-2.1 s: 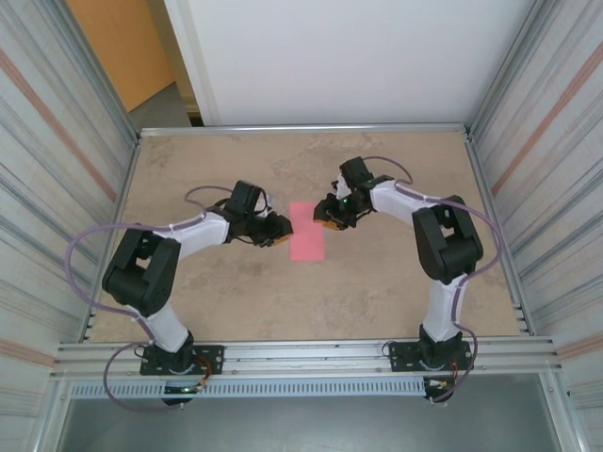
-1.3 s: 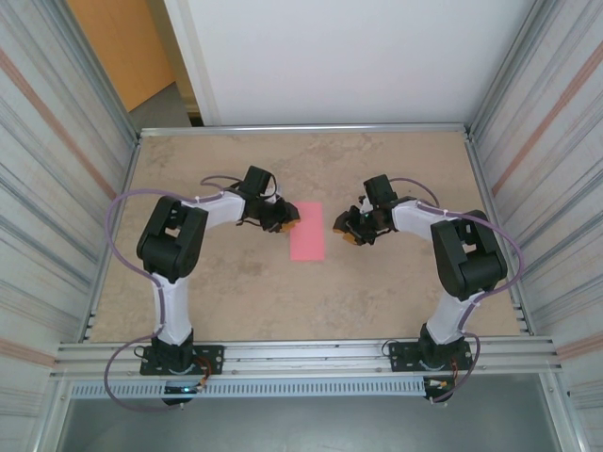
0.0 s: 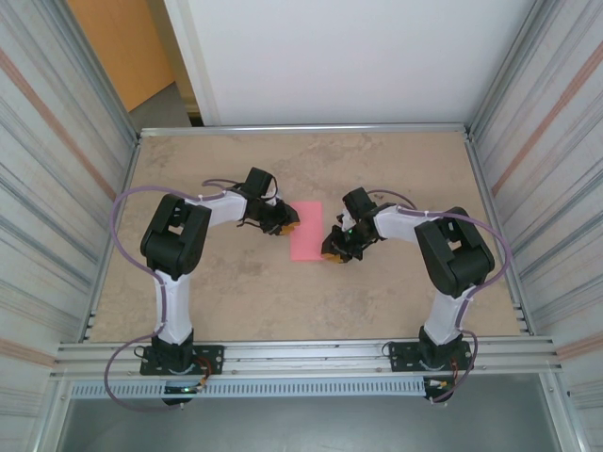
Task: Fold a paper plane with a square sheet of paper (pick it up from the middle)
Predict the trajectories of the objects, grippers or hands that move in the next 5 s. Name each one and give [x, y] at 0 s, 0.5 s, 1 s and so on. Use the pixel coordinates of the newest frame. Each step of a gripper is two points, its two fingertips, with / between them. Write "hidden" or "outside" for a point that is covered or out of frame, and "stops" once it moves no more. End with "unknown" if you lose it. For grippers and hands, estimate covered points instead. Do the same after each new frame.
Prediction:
robot's right gripper: [322, 255]/[327, 257] [320, 255]/[324, 257] [319, 250]/[322, 252] [321, 249]/[322, 250] [323, 250]/[323, 251] [311, 239]/[312, 239] [305, 240]/[305, 240] stops

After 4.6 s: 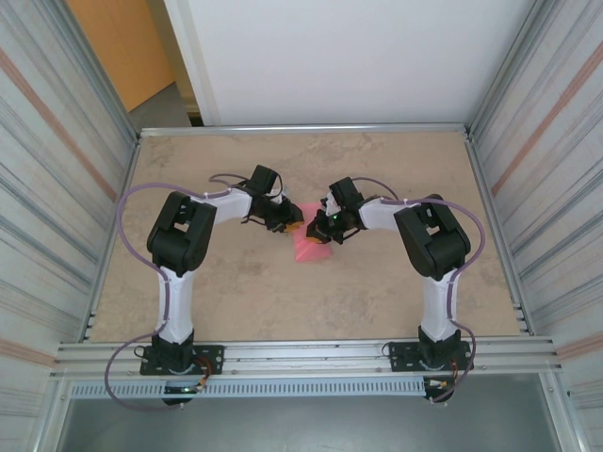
robot's left gripper: [299, 226]/[303, 223] [299, 226]/[303, 223] [299, 226]/[303, 223] [299, 226]/[303, 223] [299, 226]/[303, 223] [299, 226]/[303, 223] [299, 226]/[303, 223] [293, 223]/[298, 219] [284, 219]/[288, 216] [299, 231]/[299, 231] [298, 237]/[298, 237]

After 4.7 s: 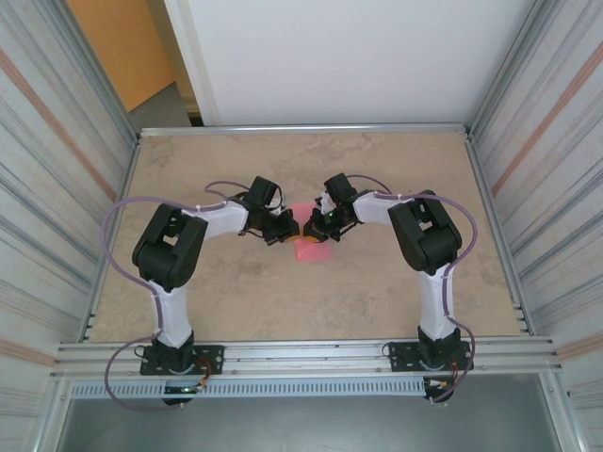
robot's left gripper: [300, 235]/[300, 235] [297, 237]/[297, 237] [297, 237]/[297, 237] [296, 237]/[296, 237] [296, 237]/[296, 237] [297, 237]/[297, 237] [312, 243]/[313, 243] [311, 247]/[311, 247] stops
robot's right gripper: [303, 238]/[304, 238] [303, 237]/[304, 237] [309, 234]/[309, 234] [335, 218]/[336, 218] [306, 233]/[307, 234] [310, 239]/[311, 239] stops

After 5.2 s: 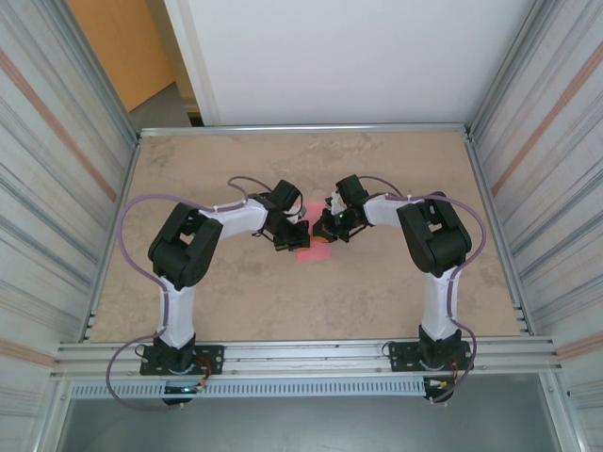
robot's left gripper: [308, 247]/[308, 247] [299, 246]/[301, 245] [293, 254]/[301, 253] [294, 256]/[300, 255] [295, 256]/[302, 255] [298, 256]/[303, 256] [297, 256]/[302, 255] [294, 255]/[300, 255] stops

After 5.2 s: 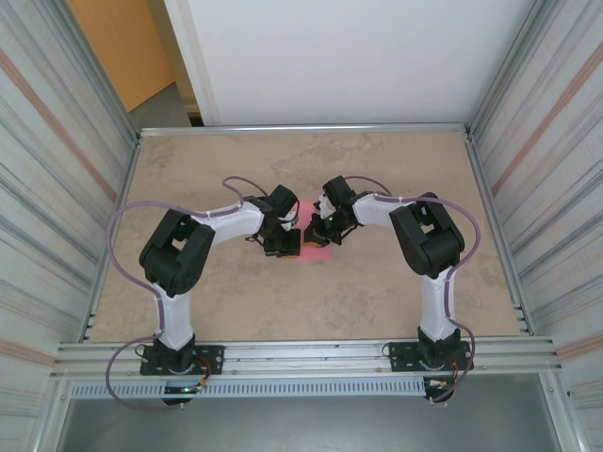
robot's right gripper: [304, 242]/[304, 243] [304, 243]/[305, 243] [305, 243]/[305, 243] [305, 242]/[305, 243] [305, 242]/[305, 243] [306, 242]/[306, 242] [306, 242]/[306, 242] [305, 242]/[306, 242] [305, 242]/[305, 242] [309, 241]/[310, 241] [344, 211]/[345, 211]

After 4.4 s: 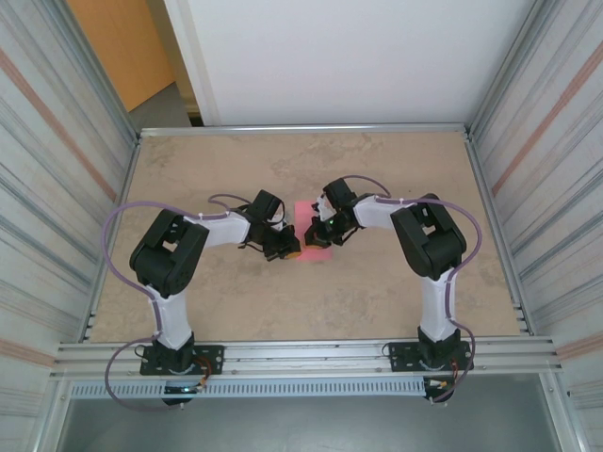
pink paper: [312, 230] [311, 230] [311, 231] [311, 231] [311, 231] [311, 231] [311, 231] [311, 230] [312, 227] [301, 204] [293, 186]
robot's left gripper: [300, 253]/[300, 253] [299, 253]/[299, 253] [302, 235]/[308, 232] [298, 233]/[305, 229] [297, 234]/[304, 230] [297, 234]/[304, 230] [298, 234]/[304, 230] [298, 234]/[304, 230] [278, 225]/[288, 218] [252, 218]/[265, 201] [277, 210]/[286, 197]
robot's right gripper: [305, 244]/[306, 244] [341, 213]/[341, 213] [327, 225]/[335, 230] [318, 228]/[324, 233] [319, 232]/[325, 236] [318, 231]/[322, 234] [317, 229]/[320, 232] [313, 233]/[315, 235] [312, 229]/[312, 229] [303, 193]/[303, 194] [296, 187]/[296, 187]

